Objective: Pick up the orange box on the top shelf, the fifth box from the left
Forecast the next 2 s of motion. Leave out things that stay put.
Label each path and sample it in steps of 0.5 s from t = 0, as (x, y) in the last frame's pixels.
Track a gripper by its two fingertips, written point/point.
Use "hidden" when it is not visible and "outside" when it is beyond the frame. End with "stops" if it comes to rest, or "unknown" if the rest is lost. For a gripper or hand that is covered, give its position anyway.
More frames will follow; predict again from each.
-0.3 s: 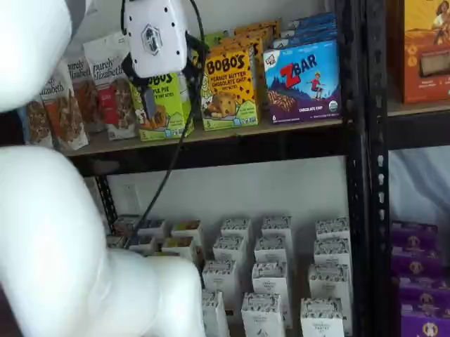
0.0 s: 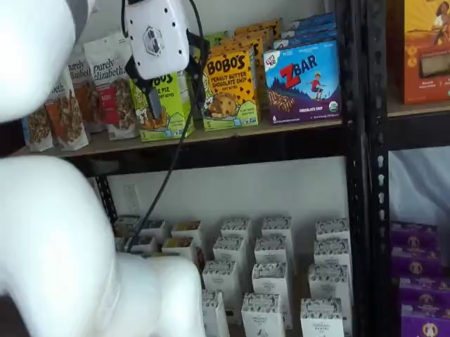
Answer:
gripper: (160, 112)/(201, 104) (162, 112)/(202, 104) (174, 101)/(211, 93) (185, 78)/(221, 72) (192, 68)/(226, 61)

